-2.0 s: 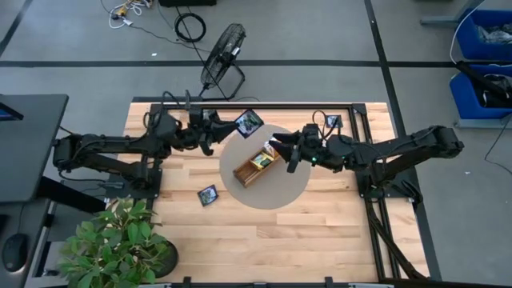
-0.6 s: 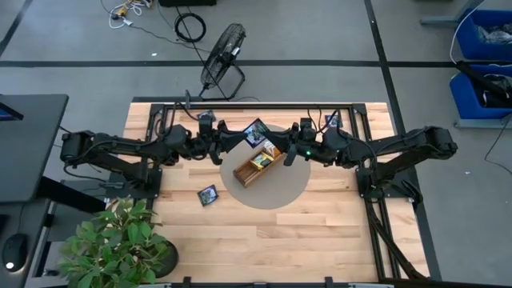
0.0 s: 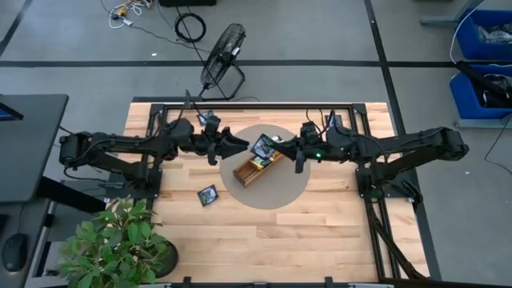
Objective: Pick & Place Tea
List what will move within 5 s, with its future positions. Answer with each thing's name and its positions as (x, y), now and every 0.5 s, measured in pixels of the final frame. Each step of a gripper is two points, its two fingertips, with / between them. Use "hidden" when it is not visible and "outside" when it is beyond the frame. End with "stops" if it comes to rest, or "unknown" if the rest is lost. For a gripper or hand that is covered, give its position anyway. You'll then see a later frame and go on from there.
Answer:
dark blue tea packet: (265, 147) (266, 170) (263, 170) (257, 172) (254, 173) (258, 165) (252, 156) (248, 157) (244, 160) (243, 163) (244, 166)
robot's left gripper: (249, 143)/(247, 147) (247, 151)/(245, 154) (248, 152)/(248, 155) (251, 160)/(250, 163) (249, 165)/(249, 166) (251, 157)/(251, 157) (249, 153)/(249, 153) (236, 153)/(236, 153) (238, 157)/(238, 157) (240, 161)/(240, 161) (241, 163)/(241, 164)
robot's right gripper: (271, 145)/(272, 145) (274, 165)/(274, 165) (269, 166)/(269, 166) (260, 168)/(260, 168) (259, 168)/(259, 168) (263, 164)/(263, 161) (280, 147)/(285, 139) (286, 143)/(292, 134) stops

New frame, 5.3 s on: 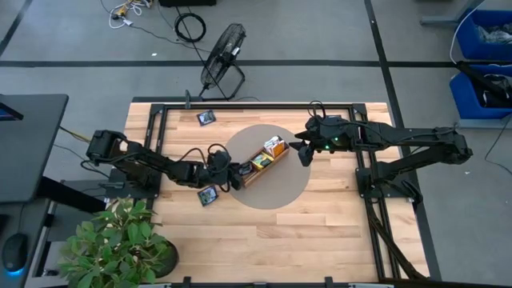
robot's left gripper: (240, 164)/(242, 166) (244, 163)/(248, 168) (243, 151)/(247, 155) (238, 140)/(241, 144) (236, 138)/(238, 142) (233, 136)/(236, 141) stops
robot's right gripper: (289, 144)/(295, 136) (289, 144)/(295, 136) (290, 141)/(297, 133) (284, 135)/(288, 128) (272, 133)/(272, 129) (299, 127)/(302, 129) (327, 128)/(330, 135) (341, 133)/(344, 141) (342, 132)/(343, 139) (343, 127)/(343, 135) (341, 122)/(342, 129)

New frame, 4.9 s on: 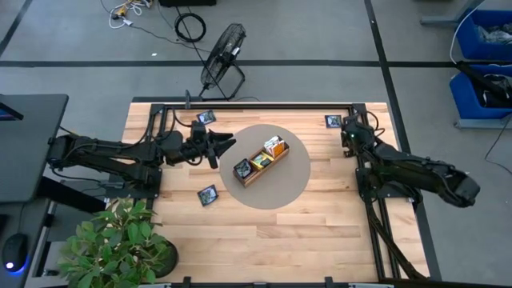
robot's right gripper: (341, 125)/(341, 133) (340, 120)/(341, 128) (341, 120)/(342, 128) (340, 120)/(340, 128) (337, 119)/(339, 124) (334, 120)/(334, 120) (331, 123)/(331, 123) (334, 120)/(334, 120) (336, 125)/(336, 125) (336, 126)/(336, 126) (327, 133)/(327, 133)

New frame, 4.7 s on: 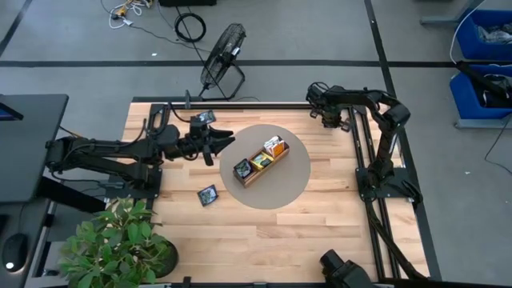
dark blue tea packet: (331, 122) (322, 132) (320, 145) (320, 159) (316, 161) (314, 160) (314, 160) (314, 159) (315, 156) (314, 156) (306, 155)
robot's right gripper: (332, 127)/(332, 127) (323, 139)/(323, 139) (319, 151)/(319, 151) (326, 160)/(326, 160) (322, 159)/(322, 159) (316, 159)/(322, 155) (315, 161)/(326, 156) (315, 159)/(324, 154) (318, 155)/(318, 155) (320, 153)/(320, 153) (312, 158)/(312, 158)

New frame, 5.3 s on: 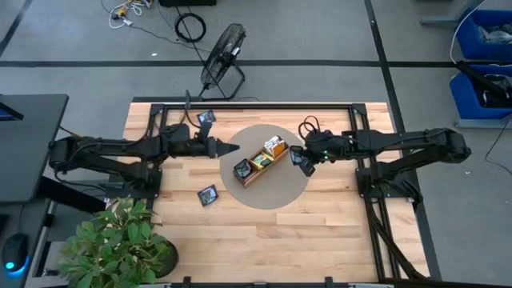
dark blue tea packet: (298, 155) (280, 163) (269, 163) (266, 163) (262, 164) (259, 166) (262, 172) stops
robot's left gripper: (238, 146)/(239, 146) (248, 150)/(250, 149) (253, 154)/(255, 154) (253, 155)/(255, 154) (253, 156)/(255, 155) (252, 159)/(253, 159) (251, 160)/(252, 160) (251, 161)/(252, 161) stops
robot's right gripper: (302, 153)/(302, 153) (285, 159)/(285, 159) (273, 158)/(273, 158) (267, 159)/(267, 159) (265, 159)/(265, 159) (262, 164)/(262, 164) (272, 170)/(272, 170) (266, 164)/(266, 164) stops

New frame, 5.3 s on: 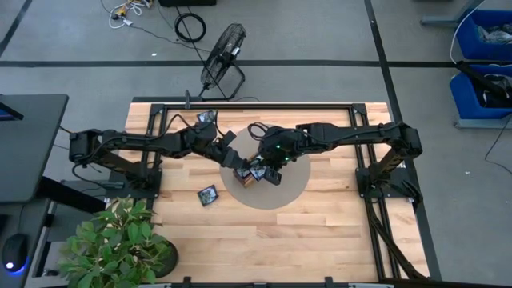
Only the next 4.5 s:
dark blue tea packet: (258, 170) (258, 170) (248, 154) (239, 157) (240, 162) (242, 166) stops
robot's left gripper: (250, 166)/(251, 167) (250, 167)/(250, 167) (241, 156)/(241, 156) (233, 157)/(233, 157) (235, 165)/(235, 165) (238, 166)/(238, 166) (238, 168)/(238, 169) (237, 170)/(241, 173) (228, 177)/(231, 182) (212, 196)/(214, 203)
robot's right gripper: (261, 165)/(261, 165) (261, 165)/(262, 165) (271, 152)/(276, 141) (282, 147)/(290, 136) stops

